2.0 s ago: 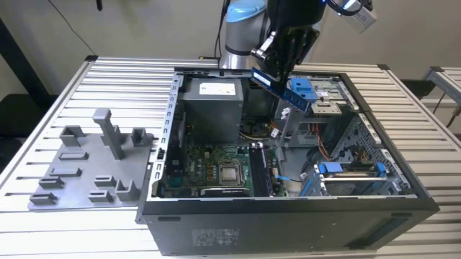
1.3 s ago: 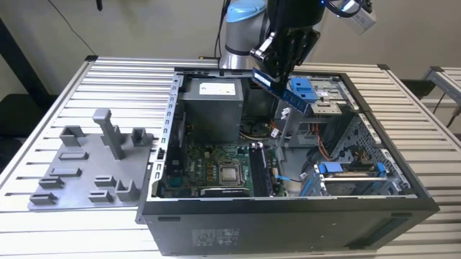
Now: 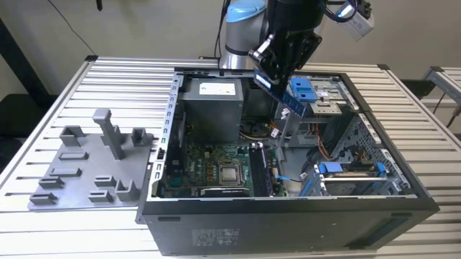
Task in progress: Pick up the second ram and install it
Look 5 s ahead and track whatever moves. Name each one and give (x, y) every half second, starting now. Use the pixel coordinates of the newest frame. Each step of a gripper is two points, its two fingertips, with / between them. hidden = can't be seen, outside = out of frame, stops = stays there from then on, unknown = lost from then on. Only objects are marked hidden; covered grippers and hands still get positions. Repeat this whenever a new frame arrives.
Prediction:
blue RAM stick: (279, 93) (278, 94) (279, 96) (279, 97) (280, 98) (280, 100) (279, 101) (279, 103) (279, 104) stops
gripper: (278, 91)/(276, 92) (277, 93)/(275, 94) (278, 94)/(276, 95) (279, 95)/(277, 96) (279, 97)/(277, 97) (279, 98)/(277, 98) (278, 99)/(277, 100) (278, 100)/(276, 101) stops

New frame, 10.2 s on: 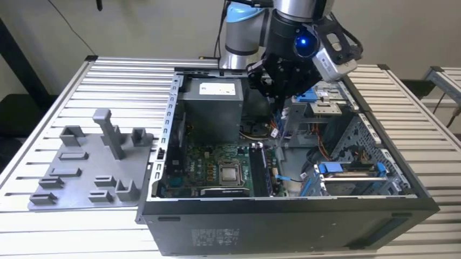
blue RAM stick: (277, 114) (277, 115) (277, 115) (277, 116) (277, 116) (277, 118) (276, 121) (276, 123) (276, 126) (275, 129) (275, 132)
gripper: (277, 110)/(275, 110) (277, 111)/(275, 111) (277, 111)/(275, 111) (277, 111)/(275, 111) (277, 112)/(275, 112) (276, 114)/(274, 114) (276, 116)/(274, 116) (275, 118)/(273, 118) (275, 121)/(273, 121) (274, 124)/(272, 124) (274, 126)/(272, 126)

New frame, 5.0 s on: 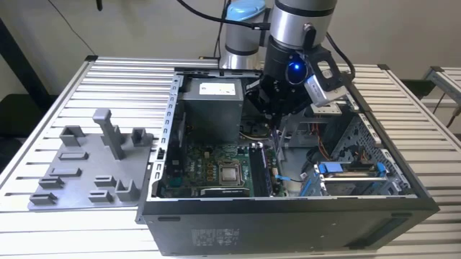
blue RAM stick: (275, 132) (275, 133) (276, 134) (276, 135) (276, 135) (276, 136) (276, 136) (276, 137) (274, 138) (272, 140) (269, 144)
gripper: (274, 126)/(272, 126) (275, 127)/(273, 127) (275, 127)/(273, 127) (275, 128)/(273, 128) (275, 129)/(273, 129) (275, 129)/(273, 129) (275, 129)/(273, 129) (275, 130)/(273, 130) (274, 132)/(272, 132) (272, 134)/(270, 134) (266, 136)/(264, 136)

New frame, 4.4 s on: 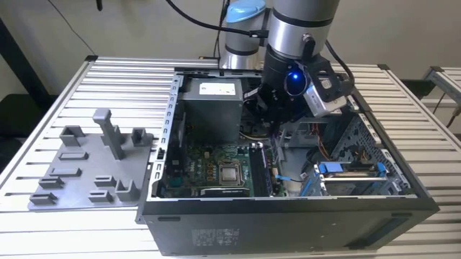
blue RAM stick: (273, 140) (270, 143) (267, 147) (265, 151) (264, 154) (263, 156) (263, 158) (262, 161) (262, 163) (261, 166) (260, 168)
gripper: (272, 133)/(270, 133) (267, 135)/(265, 135) (266, 138)/(264, 138) (265, 141)/(263, 141) (264, 144)/(262, 144) (263, 145)/(261, 145) (262, 148)/(261, 148) (262, 150)/(260, 150) (261, 153)/(259, 153) (260, 156)/(259, 156) (260, 158)/(258, 158)

